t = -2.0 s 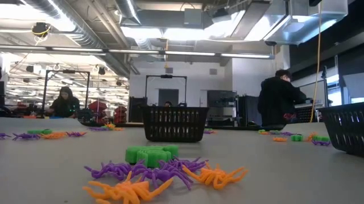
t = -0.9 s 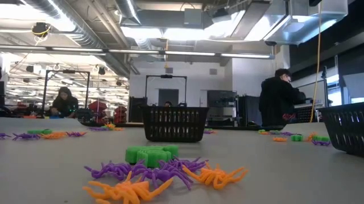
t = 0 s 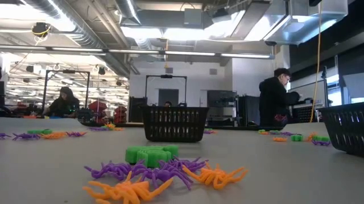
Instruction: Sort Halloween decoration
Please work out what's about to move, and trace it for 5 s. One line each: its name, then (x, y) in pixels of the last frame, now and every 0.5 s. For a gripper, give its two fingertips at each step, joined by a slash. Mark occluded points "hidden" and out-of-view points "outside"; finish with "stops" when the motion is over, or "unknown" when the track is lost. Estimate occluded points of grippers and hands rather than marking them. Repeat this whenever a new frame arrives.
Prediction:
robot's right gripper: outside outside outside outside outside outside (262, 19)/(262, 20) (284, 75)/(284, 75) (294, 123)/(291, 121) (300, 140)/(293, 137) (299, 133)/(289, 131)

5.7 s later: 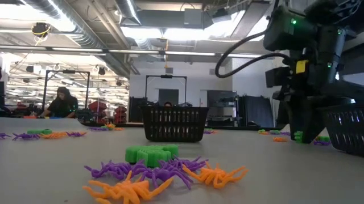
green toy spider: (300, 137) (286, 121) (333, 56) hidden hidden hidden hidden hidden hidden hidden hidden
robot's left gripper: outside outside outside outside (115, 20)/(115, 20) (111, 75)/(112, 75) (103, 99)/(107, 100) (108, 119)/(112, 119) (108, 121)/(113, 122) (110, 120)/(113, 121) (106, 122)/(109, 122)
robot's right gripper: (304, 146)/(294, 143) (290, 124)/(288, 123) (355, 62)/(351, 65) outside outside/(343, 84) (262, 12)/(255, 15) (216, 22)/(215, 27) (213, 36)/(213, 39) (213, 38)/(214, 42) (217, 30)/(217, 37) (220, 26)/(219, 33)

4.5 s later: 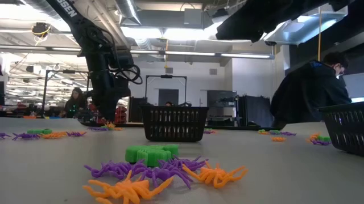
orange toy spider: (110, 126) (110, 126) (110, 126) (113, 126) (115, 126) (115, 126) (115, 114) (127, 92) (154, 80) (168, 84) (171, 91)
green toy spider: (107, 127) (107, 127) (107, 127) (107, 127) (107, 127) (111, 127) (115, 127) stops
robot's left gripper: (110, 120)/(113, 121) (106, 122)/(109, 122) (108, 121)/(111, 121) (107, 125)/(110, 125) (111, 129)/(114, 129) (111, 129)/(112, 129) (111, 120)/(111, 120) (144, 70)/(144, 70) (160, 63)/(160, 63) (165, 92)/(165, 92) (167, 99)/(167, 99)
robot's right gripper: (217, 30)/(217, 37) (220, 26)/(219, 33) (219, 27)/(219, 33) (219, 26)/(219, 33) (217, 21)/(217, 28) (216, 18)/(216, 25) (216, 18)/(216, 26) (214, 21)/(215, 28) (213, 18)/(215, 26) (205, 40)/(208, 43) (204, 41)/(208, 46)

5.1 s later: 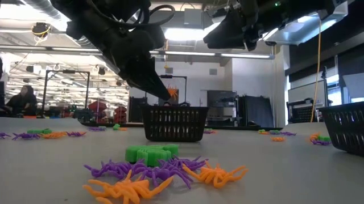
orange toy spider: (171, 92) (185, 132) stops
orange toy spider: (79, 134) (79, 134) (79, 134) (79, 134) (80, 133) (84, 132) (85, 131) (87, 131) (95, 129) (119, 116) (151, 98)
robot's left gripper: (169, 98)/(169, 98) (166, 96)/(169, 96) (125, 65)/(128, 66) (98, 100)/(99, 99) (78, 130)/(77, 133) (85, 126)/(86, 130) (90, 120)/(93, 123) (81, 131)/(83, 134) (90, 133)/(91, 134) (129, 100)/(129, 100) (158, 65)/(158, 65)
robot's right gripper: (204, 41)/(208, 46) (203, 46)/(206, 51) (204, 50)/(207, 54) (204, 48)/(207, 53) (203, 48)/(207, 53) (206, 55)/(210, 59) (209, 59)/(213, 63) (210, 61)/(214, 66) (210, 61)/(214, 66) (212, 65)/(216, 69) (215, 76)/(219, 79)

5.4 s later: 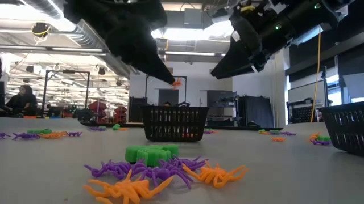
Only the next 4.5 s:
orange toy spider: (177, 83) (184, 127) (185, 135) stops
purple toy spider: (75, 134) (75, 134) (75, 134) (73, 134) (76, 132) (86, 95) hidden hidden hidden hidden
robot's left gripper: (173, 83)/(173, 83) (159, 91)/(157, 92) (90, 112)/(88, 114) (79, 134)/(78, 135) (78, 136)/(77, 137) (88, 96)/(88, 96) outside outside outside outside
robot's right gripper: (211, 74)/(216, 77) (209, 71)/(214, 73) (203, 60)/(208, 63) (198, 49)/(203, 52) (197, 50)/(202, 54) (198, 54)/(203, 57) (195, 46)/(199, 51) (193, 40)/(197, 46) stops

